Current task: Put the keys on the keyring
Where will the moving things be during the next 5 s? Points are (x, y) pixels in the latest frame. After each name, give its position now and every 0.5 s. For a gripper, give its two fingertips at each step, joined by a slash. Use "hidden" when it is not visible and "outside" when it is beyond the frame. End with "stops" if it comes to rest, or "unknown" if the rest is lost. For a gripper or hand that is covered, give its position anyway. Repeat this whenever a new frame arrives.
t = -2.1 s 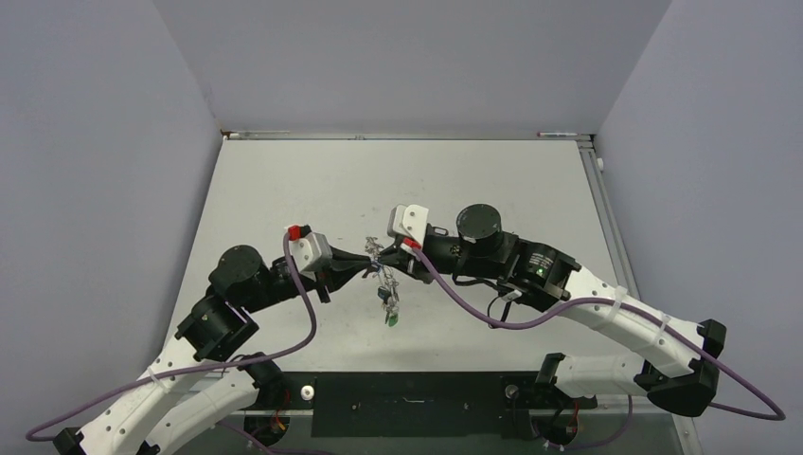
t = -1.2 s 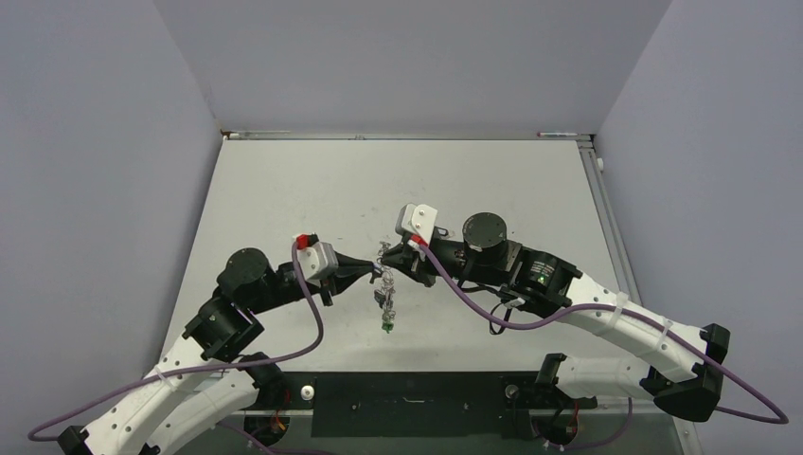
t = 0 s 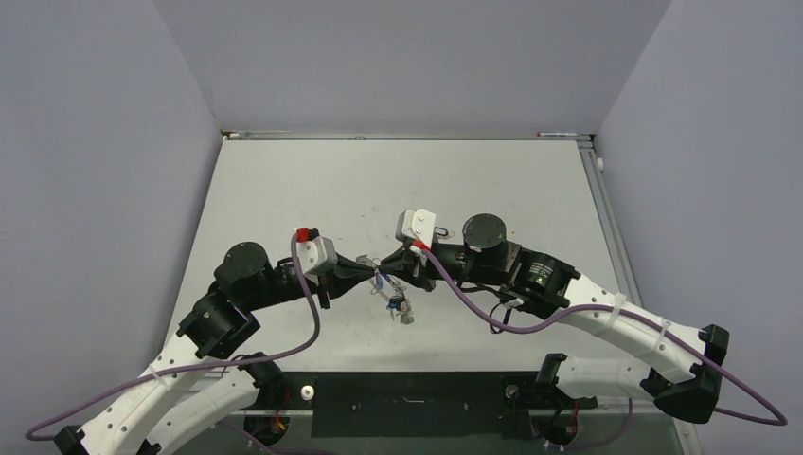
large metal keyring with tagged keys: (388, 289) (386, 300) (384, 312) (374, 315) (373, 315) (373, 315) (373, 315) (373, 315) (373, 315) (372, 315) (362, 301)
robot's left gripper: (373, 270)/(374, 273) (372, 269)/(373, 272) (372, 261)/(374, 263) (362, 239)/(365, 242) (316, 269)/(342, 264) (311, 312)/(336, 291) (317, 334)/(331, 315) (323, 328)/(335, 310) (328, 321)/(333, 314) (328, 300)/(329, 298) (325, 264)/(327, 263)
robot's right gripper: (380, 265)/(381, 261) (381, 264)/(382, 260) (379, 266)/(383, 253) (390, 258)/(401, 236) (399, 257)/(415, 241) (399, 259)/(417, 246) (400, 261)/(417, 249) (398, 264)/(415, 252) (398, 265)/(414, 253) (398, 264)/(414, 253) (408, 258)/(424, 248)

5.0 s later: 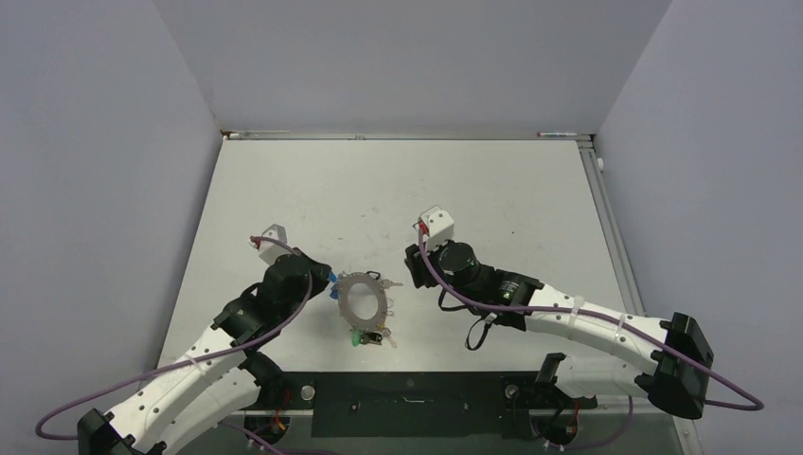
large metal keyring with tagged keys: (363, 303) (357, 261) (379, 262) (398, 273) (417, 285) (422, 293) (412, 290) (409, 294) stops
robot's left gripper: (325, 267)/(327, 266) (341, 222)/(343, 221) (364, 219)/(366, 219) (384, 253)/(385, 252) (417, 251)/(418, 251) (434, 254)/(435, 254) (384, 259)/(386, 258) (366, 260)/(367, 259) (347, 263)/(373, 249) (316, 244)/(351, 232) (296, 241)/(336, 254)
robot's right gripper: (407, 259)/(424, 249) (431, 240)/(449, 232) (457, 235)/(478, 229) (463, 238)/(484, 232) (469, 233)/(490, 228) (507, 222)/(531, 223) (491, 223)/(515, 223) (478, 223)/(501, 221) (477, 222)/(501, 220) (472, 223)/(507, 219) (479, 215)/(516, 213)

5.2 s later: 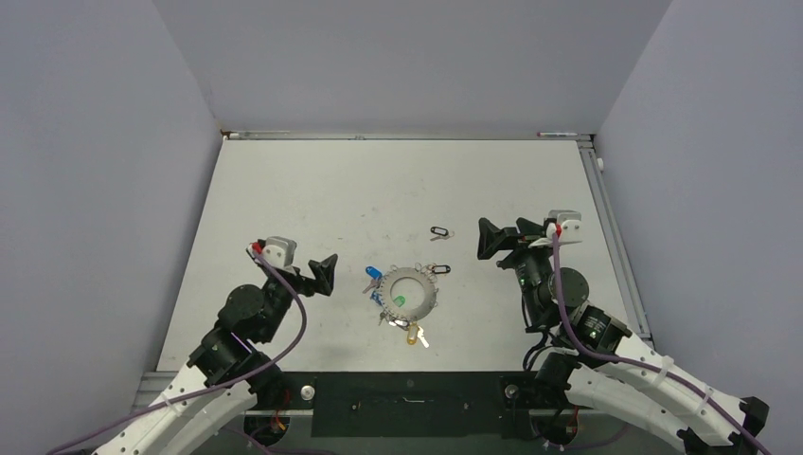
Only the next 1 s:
robot's left gripper: (294, 242)/(335, 254) (277, 230)/(319, 241) (271, 235)/(314, 241)

